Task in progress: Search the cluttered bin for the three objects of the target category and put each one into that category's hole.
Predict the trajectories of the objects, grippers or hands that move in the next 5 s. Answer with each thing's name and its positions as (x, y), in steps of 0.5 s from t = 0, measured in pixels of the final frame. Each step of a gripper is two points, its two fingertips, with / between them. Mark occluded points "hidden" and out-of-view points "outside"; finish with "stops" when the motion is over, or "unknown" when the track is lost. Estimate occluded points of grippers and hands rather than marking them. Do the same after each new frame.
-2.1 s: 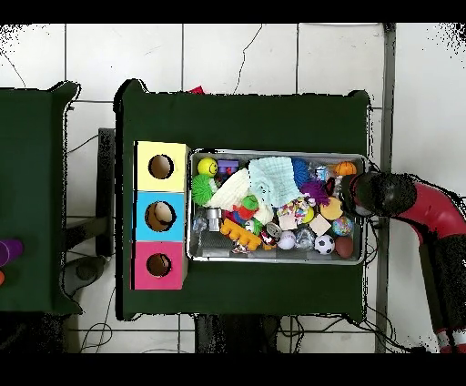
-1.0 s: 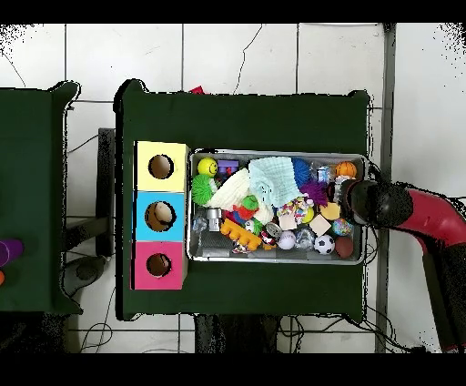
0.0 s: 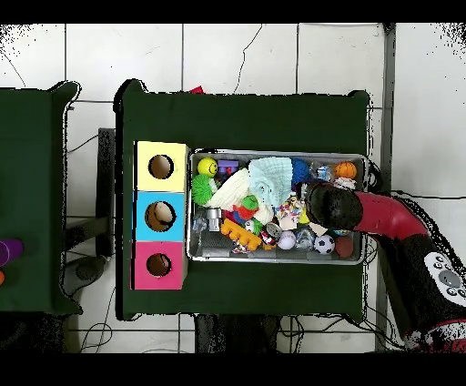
light blue cloth: (270, 180) (269, 179) (266, 178) (263, 176) (262, 175) (258, 174) (250, 172) (248, 173) (256, 177) stops
cream cloth: (237, 194) (237, 194) (237, 194) (236, 194) (236, 194) (234, 195) (229, 197) (229, 198) (233, 199) stops
purple spiky ball: (305, 189) (304, 186) (304, 183) (304, 180) (303, 180) (301, 179) (297, 177) (297, 176) (300, 176) stops
blue spiky ball: (298, 170) (296, 170) (292, 169) (288, 168) (287, 168) (284, 168) (273, 168) (271, 168) (279, 169) stops
gripper: (303, 183)/(316, 184) (297, 179)/(310, 181) (285, 175)/(297, 179) (279, 172)/(291, 177) (277, 170)/(289, 176) (271, 169)/(283, 175) (255, 163)/(266, 172) (259, 167)/(269, 176) (297, 182)/(306, 192) (320, 199)/(329, 209) (329, 209)/(338, 219)

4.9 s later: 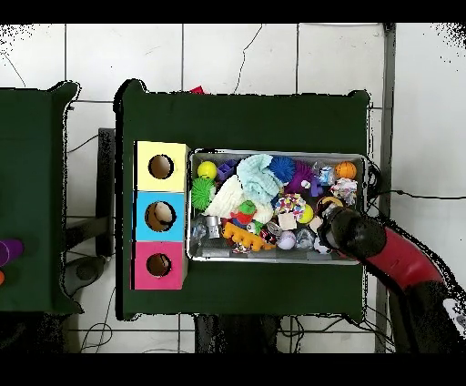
wooden cylinder: (331, 208) (330, 208) (329, 207) (326, 205) (315, 194) (315, 193) (315, 193) (313, 194) (317, 197) stops
gripper: (326, 207)/(336, 217) (330, 210)/(339, 219) (329, 209)/(339, 217) (329, 209)/(339, 217) (319, 197)/(330, 203) (313, 196)/(325, 201) (313, 195)/(325, 202) (308, 196)/(320, 203) (302, 204)/(313, 211) stops

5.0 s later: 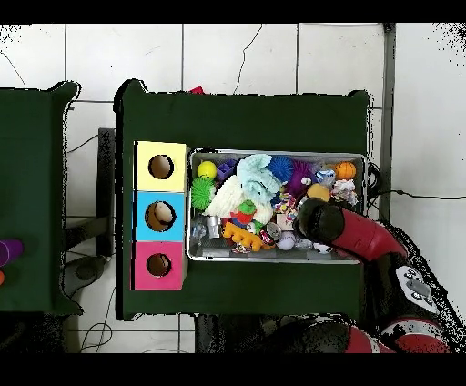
light blue cloth: (258, 178) (258, 178) (256, 177) (254, 176) (252, 174) (251, 173) (250, 172) (251, 173) (255, 176) stops
purple spiky ball: (299, 177) (301, 175) (299, 173) (295, 174) (293, 175) (289, 176) (288, 176) (291, 176) (301, 176) stops
crumpled polka-dot paper: (287, 205) (285, 203) hidden hidden hidden hidden hidden hidden hidden hidden (295, 210)
gripper: (307, 202)/(318, 209) (302, 194)/(313, 201) (287, 183)/(298, 191) (282, 184)/(292, 192) (279, 183)/(288, 192) (273, 180)/(281, 190) (273, 180)/(279, 191) (274, 180)/(280, 192) (299, 190)/(305, 202) (307, 190)/(314, 200) (304, 191)/(314, 200)

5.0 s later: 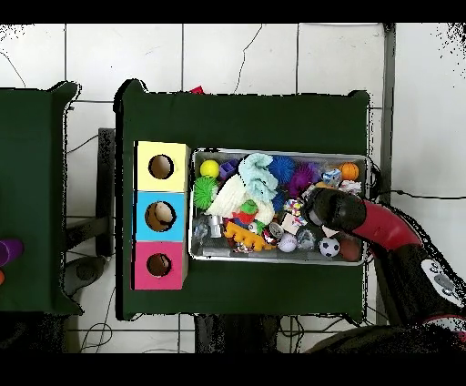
gripper: (304, 191)/(314, 200) (304, 192)/(314, 200) (322, 192)/(333, 200) (342, 201)/(353, 210) (335, 204)/(347, 213) (321, 207)/(333, 215) (311, 210)/(323, 218) (298, 207)/(311, 215) (285, 204)/(297, 212) (269, 200)/(281, 208) (261, 197)/(271, 205)

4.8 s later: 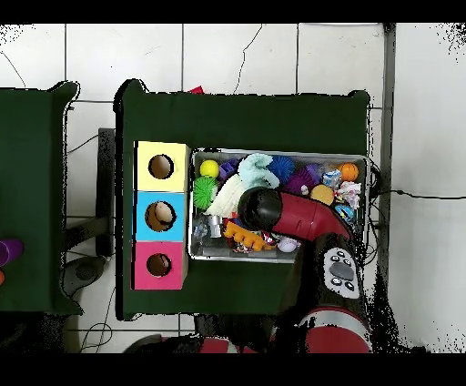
light blue cloth: (258, 174) (260, 174) (263, 171) (283, 170) (295, 173) (296, 173) (295, 173) (292, 174) stops
cream cloth: (234, 198) (233, 198) (237, 197) (258, 196) (273, 194) (275, 194) (274, 194) (271, 195) stops
blue spiky ball: (282, 169) (282, 169) (284, 168) (293, 167) (297, 167) (298, 167) (298, 167) hidden hidden hidden hidden
wooden cylinder: (322, 196) (322, 196) (322, 196) hidden hidden hidden hidden (332, 209) stops
crumpled polka-dot paper: hidden (296, 208) hidden hidden (303, 214) (301, 216) (302, 217) (299, 218) stops
gripper: (263, 197)/(274, 205) (260, 197)/(270, 206) (264, 191)/(274, 200) (296, 191)/(305, 201) (314, 195)/(323, 204) (314, 194)/(324, 202) (319, 196)/(329, 204) (333, 207)/(344, 215) (341, 215)/(353, 224) (328, 216)/(341, 224) (316, 223)/(329, 231)

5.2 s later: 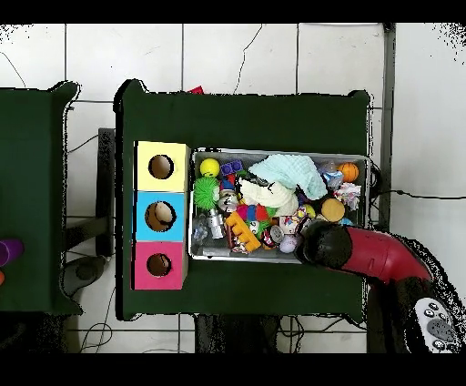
yellow ball: (306, 213) (306, 213) (306, 213) (307, 213) (309, 211) (320, 199) (320, 197) (320, 196) (322, 195) (325, 195) (325, 194)
crumpled polka-dot paper: (295, 219) (296, 219) (296, 219) (297, 219) (300, 217) (317, 208) stops
gripper: (310, 226)/(322, 233) (287, 228)/(299, 234) (274, 223)/(286, 230) (270, 223)/(281, 231) (275, 221)/(286, 229) (302, 216)/(312, 223) (302, 215)/(312, 222) stops

